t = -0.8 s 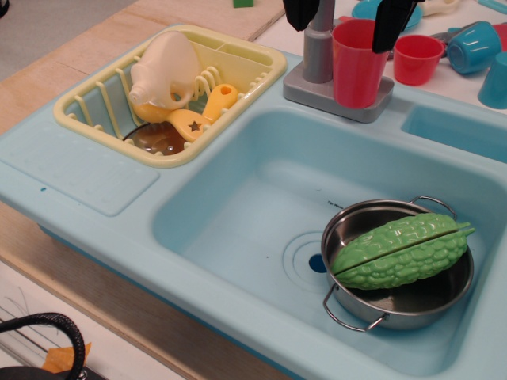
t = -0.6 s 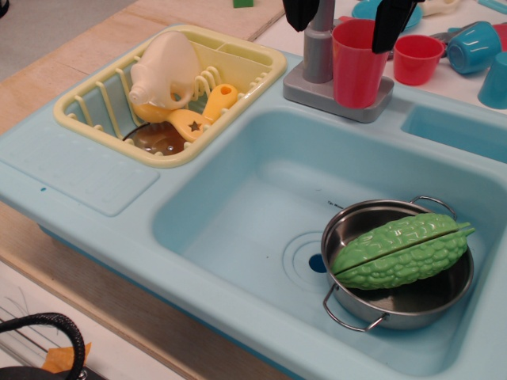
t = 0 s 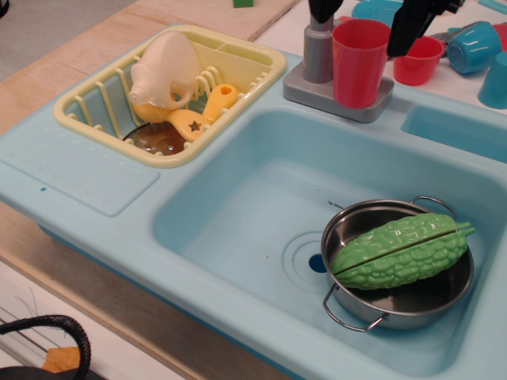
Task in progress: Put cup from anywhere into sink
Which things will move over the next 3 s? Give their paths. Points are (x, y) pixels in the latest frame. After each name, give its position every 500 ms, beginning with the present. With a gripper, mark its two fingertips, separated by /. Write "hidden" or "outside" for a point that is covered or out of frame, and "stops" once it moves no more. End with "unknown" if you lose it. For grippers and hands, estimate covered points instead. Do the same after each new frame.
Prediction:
tall red plastic cup: (360, 63) (361, 63) (361, 63) (357, 62) (360, 61) (350, 69) (326, 84)
black robot gripper: (322, 22)/(394, 56) (340, 28)/(406, 60) (350, 38)/(410, 69) (345, 57)/(396, 87) (356, 74)/(382, 93) (359, 90)/(371, 99) (347, 105)/(355, 112)

